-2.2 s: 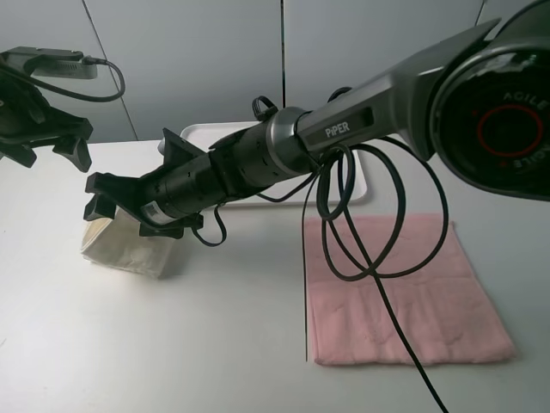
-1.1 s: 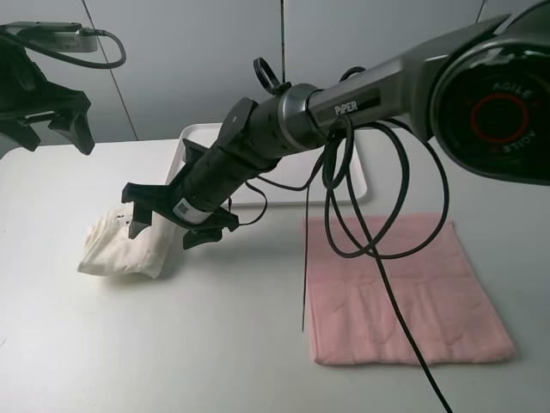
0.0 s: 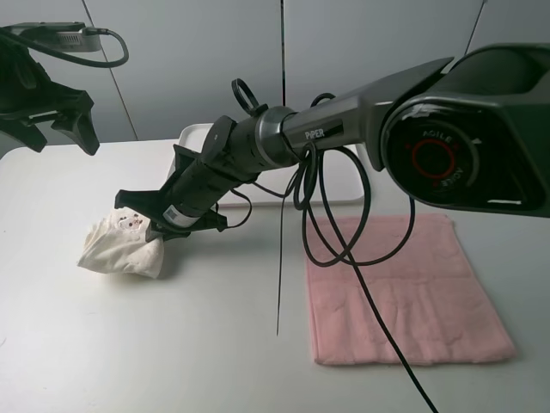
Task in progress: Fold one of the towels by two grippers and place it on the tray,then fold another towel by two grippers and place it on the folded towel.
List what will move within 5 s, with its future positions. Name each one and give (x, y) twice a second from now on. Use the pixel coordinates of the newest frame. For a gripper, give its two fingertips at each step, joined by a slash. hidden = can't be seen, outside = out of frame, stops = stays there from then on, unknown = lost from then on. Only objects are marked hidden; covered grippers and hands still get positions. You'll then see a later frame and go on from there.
cream towel: (124, 243) (132, 254) (138, 226) (157, 181) (217, 143) (251, 151) (259, 155) (262, 155) stops
left gripper: (40, 151)/(93, 155) (42, 152)/(94, 155) (43, 154)/(96, 156) (48, 156)/(100, 156) (50, 156)/(102, 155) (53, 156)/(104, 155) (69, 156)/(116, 160) (87, 155)/(130, 166) (106, 153)/(144, 172) (157, 187)/(186, 206) (218, 235)/(239, 254)
right gripper: (146, 241)/(153, 240) (153, 249)/(158, 248) (156, 218)/(161, 217) (173, 174)/(178, 173) (232, 137)/(237, 136) (266, 148)/(271, 148) (294, 140)/(312, 133) (322, 123)/(358, 108) (351, 106)/(403, 83) (412, 166)/(462, 160) (477, 205)/(502, 246)

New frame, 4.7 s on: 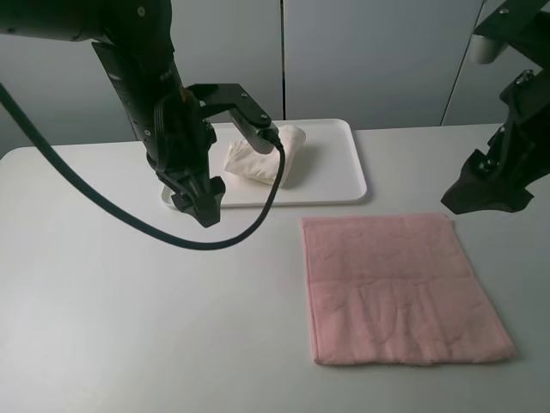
left gripper: (184, 206)/(209, 225) (244, 257)/(263, 276) (260, 274)/(275, 295) (265, 283)/(278, 305) (270, 293)/(281, 315) (270, 293)/(281, 315) (270, 293)/(281, 315) (270, 293)/(281, 315) (274, 298)/(284, 323) (302, 331)/(304, 368) (323, 356)/(324, 398)
right gripper: (443, 203)/(490, 208) (504, 207)/(511, 276) (517, 245)/(521, 320) (518, 293)/(527, 357) (519, 340)/(534, 394) (510, 346)/(521, 399) (512, 354)/(528, 405) (508, 355)/(523, 406) (502, 354)/(515, 405) stops

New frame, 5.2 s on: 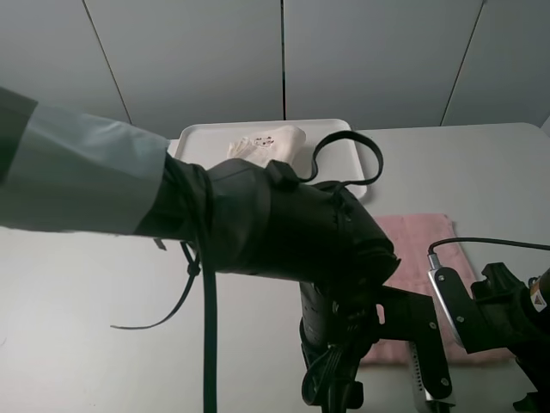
pink towel: (398, 292) (398, 292) (398, 292) (398, 292) (398, 294) (397, 295) (395, 295) (395, 295) (397, 286) (400, 275) (401, 265)
left gripper: (331, 365)/(334, 408) (329, 361)/(334, 406) (331, 360)/(337, 405) (332, 360)/(337, 397) (333, 363)/(336, 382) (333, 365)/(336, 373) (335, 364)/(337, 373) (336, 363)/(338, 371) (340, 336)/(343, 343) (345, 299)/(348, 305) (348, 266)/(353, 271)
right gripper: (502, 354)/(515, 405) (502, 354)/(515, 405) (502, 354)/(514, 405) (502, 355)/(513, 402) (502, 356)/(512, 400) (488, 348)/(493, 369) (474, 336)/(476, 343) (474, 329)/(477, 336) (476, 316)/(479, 323) (477, 300)/(480, 308) (476, 282)/(479, 291)

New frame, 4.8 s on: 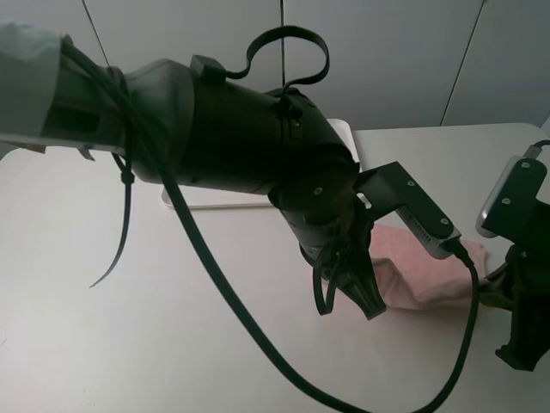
pink towel: (401, 268) (400, 258) (399, 251) (398, 255) stops
left gripper: (348, 274)/(352, 279) (349, 250)/(354, 255) (347, 227)/(352, 232) (327, 209)/(338, 217) (293, 206)/(328, 222) (270, 207)/(319, 225) (267, 222)/(315, 237) (282, 216)/(329, 231) (281, 219)/(328, 235) (279, 225)/(325, 241) (278, 226)/(324, 244)
right gripper: (478, 289)/(480, 298) (472, 268)/(475, 275) (462, 250)/(465, 258) (435, 248)/(446, 260) (446, 235)/(485, 241) (457, 234)/(519, 246) (465, 243)/(542, 262) (465, 247)/(544, 262) (459, 255)/(538, 267) (453, 264)/(530, 273) (444, 258)/(519, 269)

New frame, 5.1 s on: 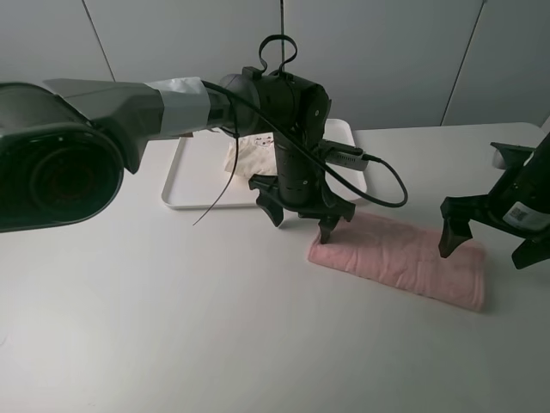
pink towel: (399, 258) (399, 258) (399, 258) (401, 259) (405, 259) (403, 259) (400, 258) (397, 246) (379, 240) (362, 238) (359, 238)
right gripper: (443, 256)/(517, 268) (452, 258)/(524, 269) (447, 269)/(516, 281) (455, 272)/(501, 280) (464, 274)/(481, 273) (463, 275)/(476, 273) (461, 271)/(472, 268) (451, 239)/(459, 238) (413, 219)/(418, 222) (366, 210)/(371, 215) (357, 211)/(362, 215)

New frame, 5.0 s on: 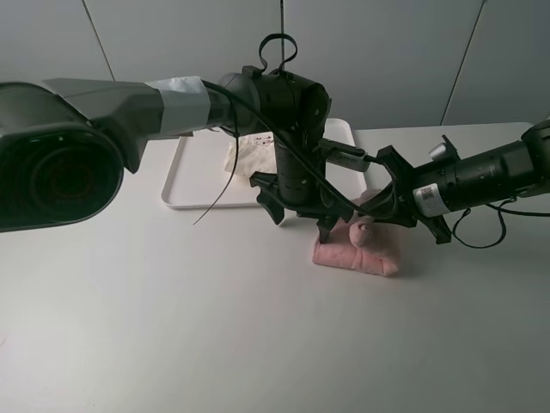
pink towel: (359, 238) (359, 238) (358, 236) (357, 235) (357, 235) (357, 234) (357, 235) (354, 235) (315, 198) (254, 149) (218, 125)
left gripper: (278, 225)/(322, 244) (276, 223)/(322, 240) (286, 182)/(334, 192) (292, 152)/(341, 158) (288, 150)/(337, 156) (287, 150)/(335, 155) (287, 150)/(335, 155) (294, 151)/(342, 154) (277, 112)/(323, 106) (237, 68)/(279, 52) (225, 55)/(267, 37)
right gripper: (357, 211)/(361, 215) (357, 211)/(362, 216) (347, 201)/(363, 220) (341, 196)/(365, 223) (349, 205)/(374, 228) (374, 226)/(402, 247) (376, 234)/(392, 247) (369, 235)/(372, 240) (328, 186)/(330, 193) (268, 133)/(270, 140) (230, 107)/(232, 113)

